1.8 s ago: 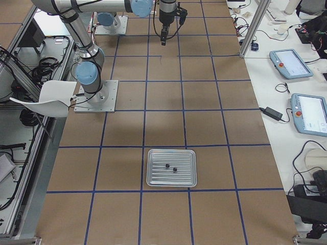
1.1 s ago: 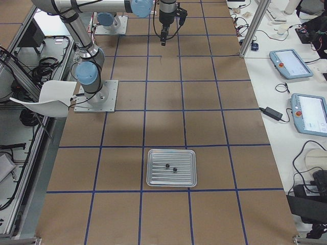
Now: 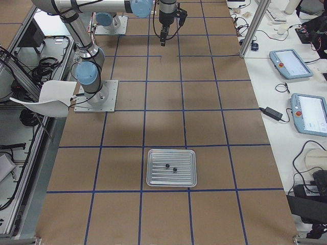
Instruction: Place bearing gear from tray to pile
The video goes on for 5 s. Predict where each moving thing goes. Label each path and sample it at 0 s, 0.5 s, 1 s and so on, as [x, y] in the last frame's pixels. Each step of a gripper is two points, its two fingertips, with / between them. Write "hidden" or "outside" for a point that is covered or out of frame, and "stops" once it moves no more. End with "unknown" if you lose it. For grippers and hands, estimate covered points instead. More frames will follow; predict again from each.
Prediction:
small black bearing gear: [167, 166] [167, 166] [167, 166] [167, 166] [167, 166] hidden hidden hidden [167, 169] [167, 169] [174, 155]
robot's right gripper: [166, 35]/[163, 46] [170, 43]/[166, 54] [173, 68]/[167, 81] [174, 104]/[169, 118] [171, 136]/[168, 151] [169, 152]/[165, 168] [168, 158]/[164, 173] [170, 161]/[167, 173] [169, 163]/[167, 170] [168, 164]/[167, 169] [170, 158]/[169, 162]

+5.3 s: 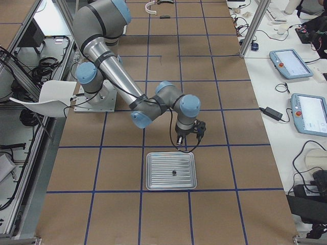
small black bearing gear: [179, 144] [178, 112] [176, 79] [174, 53] [169, 53] [167, 53] [168, 54] hidden hidden hidden [168, 54]
robot's right gripper: [180, 139]/[179, 143] [192, 96]/[192, 99] [187, 62]/[186, 65] [173, 51]/[172, 53] [167, 51]/[166, 53] [168, 50]/[168, 52] [177, 47]/[176, 56] [186, 63]/[186, 73] [183, 95]/[183, 108] [179, 130]/[181, 145] [181, 154]/[183, 170]

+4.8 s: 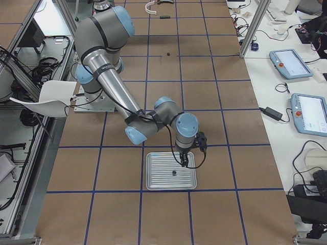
small black bearing gear: [174, 173] [174, 173] [174, 173] [175, 174] [176, 177] [179, 173] [181, 152] [182, 115] [182, 77] [179, 51] [170, 53]
robot's left gripper: outside [169, 1]/[169, 6] [170, 26]/[170, 33] [168, 42]/[168, 50] [168, 47]/[169, 55] [168, 51]/[168, 55] [170, 47]/[170, 49] [178, 20]/[178, 21] [171, 4]/[171, 5] [167, 5]/[166, 7] [169, 4]/[169, 7]
robot's right gripper: [181, 147]/[183, 163] [180, 157]/[182, 173] [177, 163]/[177, 177] [176, 164]/[176, 177] [176, 168]/[176, 175] [174, 169]/[174, 173] [183, 145]/[182, 149] [191, 102]/[191, 105] [188, 65]/[188, 67] [179, 48]/[178, 50] [171, 52]/[170, 54]

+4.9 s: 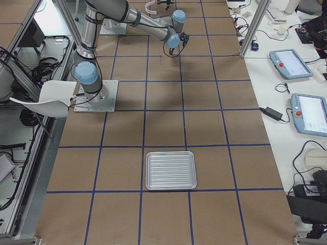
robot's left gripper: [168, 5]/[168, 8] [174, 3]/[174, 6] [177, 10]/[177, 15] [175, 24]/[177, 29] [169, 40]/[171, 45] [167, 48]/[169, 54] [168, 50]/[170, 55] [169, 51]/[169, 53] [174, 33]/[174, 35] [174, 11]/[173, 13] [168, 6]/[168, 7]
robot's right gripper: [172, 52]/[171, 54] [169, 52]/[169, 54] [172, 48]/[170, 54] [179, 48]/[177, 58] [174, 47]/[173, 58] [172, 42]/[172, 53] [169, 42]/[169, 52] stops

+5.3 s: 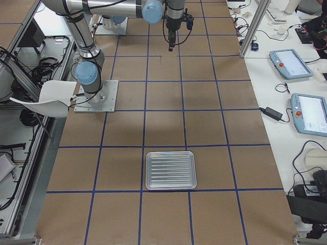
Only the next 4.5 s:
robot's left gripper: [167, 7]/[167, 9] [168, 7]/[168, 9] outside/[171, 3] outside outside outside stops

